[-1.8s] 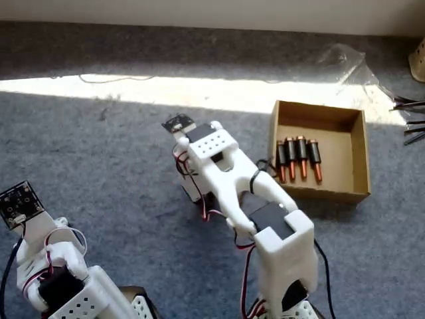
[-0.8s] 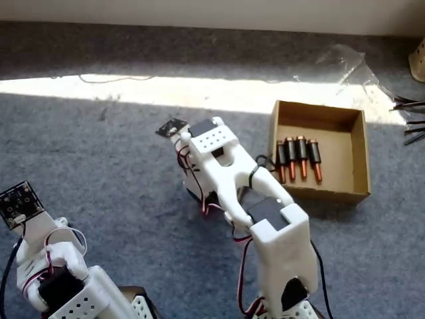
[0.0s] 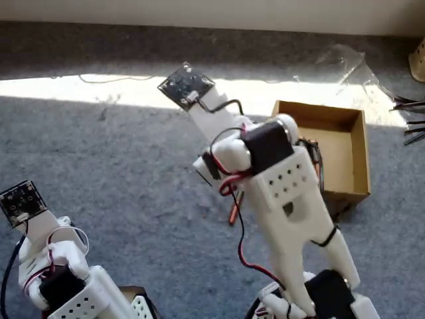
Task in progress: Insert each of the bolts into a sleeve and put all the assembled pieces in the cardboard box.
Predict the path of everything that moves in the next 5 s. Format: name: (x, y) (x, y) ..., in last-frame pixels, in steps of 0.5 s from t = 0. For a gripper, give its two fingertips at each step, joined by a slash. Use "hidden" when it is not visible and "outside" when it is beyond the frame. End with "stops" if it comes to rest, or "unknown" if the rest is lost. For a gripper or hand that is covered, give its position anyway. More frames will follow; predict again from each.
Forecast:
black sleeve: hidden (234, 181) (252, 193) (264, 187) (264, 182) (283, 177) (295, 178) stops
left gripper: (45, 226)/(50, 223) (76, 196)/(82, 195) (100, 175)/(106, 175) (106, 174)/(112, 175) (112, 173)/(118, 174) (153, 170)/(161, 173) (195, 171)/(206, 177) (225, 175)/(241, 181) (228, 184)/(244, 190) (234, 185)/(252, 190) (235, 186)/(252, 191)
right gripper: (218, 169)/(229, 161) (227, 187)/(240, 179) (244, 197)/(259, 189) (256, 191)/(272, 184) (256, 184)/(272, 180) (274, 178)/(292, 177) (286, 179)/(303, 178) stops

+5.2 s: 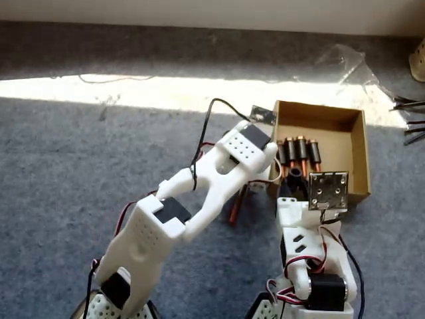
black sleeve: (295, 177) (295, 177) (295, 177) (281, 180) (266, 184) (241, 186) (213, 176) (199, 178) (204, 175) (210, 173) (211, 177)
copper-colored bolt: (238, 202) (238, 202) (236, 201) (221, 187) (209, 175) hidden (161, 142) (160, 134) (175, 134) (191, 136) (196, 139)
left gripper: (234, 187)/(251, 192) (234, 187)/(250, 192) (236, 186)/(244, 189) (223, 169)/(231, 173) (206, 154)/(214, 157) (179, 143)/(188, 146) (159, 139)/(171, 142) (152, 133)/(168, 135) (167, 133)/(184, 135) (184, 135)/(200, 136) (189, 138)/(206, 139)
right gripper: (286, 179)/(303, 177) (286, 179)/(303, 177) (286, 179)/(303, 177) (272, 182)/(289, 180) (257, 185)/(273, 182) (234, 189)/(249, 183) (206, 179)/(220, 172) (192, 182)/(207, 174) (197, 179)/(211, 171) (203, 176)/(218, 169) (203, 181)/(218, 173)

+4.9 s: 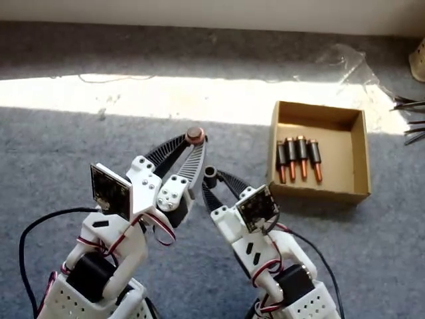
copper-colored bolt: (195, 138) (200, 143) (204, 145) (207, 151) (209, 159) (210, 163) (210, 165) (210, 164) (210, 171) (209, 175) (210, 176)
left gripper: (188, 137)/(205, 138) (192, 141)/(208, 143) (197, 143)/(213, 146) (200, 150)/(216, 153) (201, 158)/(217, 161) (203, 162)/(220, 165) (203, 163)/(221, 166) (202, 162)/(220, 165) (203, 160)/(223, 167) (204, 157)/(224, 166) (157, 132)/(172, 134)

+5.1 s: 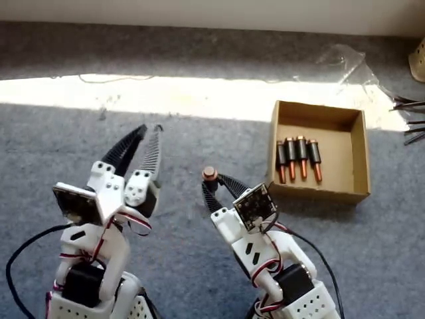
black sleeve: (211, 182) (230, 173) (261, 166) (295, 160) (328, 154) hidden hidden hidden hidden hidden hidden
copper-colored bolt: (210, 176) (230, 168) (261, 164) (295, 161) (329, 158) (329, 161) (329, 162) (328, 163) (328, 164) (327, 164) hidden
left gripper: (145, 126)/(159, 126) (131, 151)/(137, 151) (128, 166)/(132, 167) (128, 179)/(133, 180) (127, 192)/(133, 193) (127, 192)/(133, 193) (127, 192)/(133, 193) (127, 192)/(133, 193) (124, 192)/(129, 193) (118, 193)/(123, 194) (111, 197)/(116, 198)
right gripper: (203, 183)/(218, 176) (223, 174)/(238, 169) (253, 167)/(269, 164) (287, 161)/(302, 159) (321, 154)/(335, 154) (321, 155)/(336, 155) (321, 156)/(337, 155) (320, 156)/(338, 155) (321, 143)/(340, 142) (325, 129)/(341, 128) (326, 145)/(333, 144)

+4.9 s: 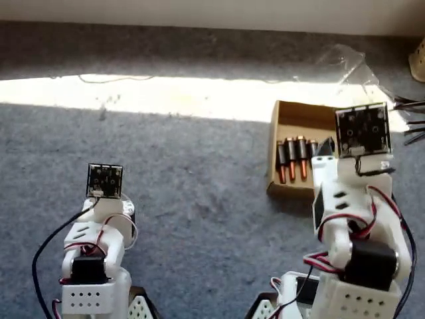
left gripper: (111, 193)/(116, 194) (112, 211)/(118, 212) (112, 214)/(118, 215) (112, 218)/(118, 218) (113, 222)/(118, 222) (113, 226)/(119, 226) stops
right gripper: (327, 140)/(333, 138) (325, 167)/(333, 167) (301, 180)/(307, 179) (286, 191)/(292, 190) (285, 203)/(291, 202) (284, 214)/(290, 214) (284, 220)/(290, 220) (284, 222)/(290, 222) stops

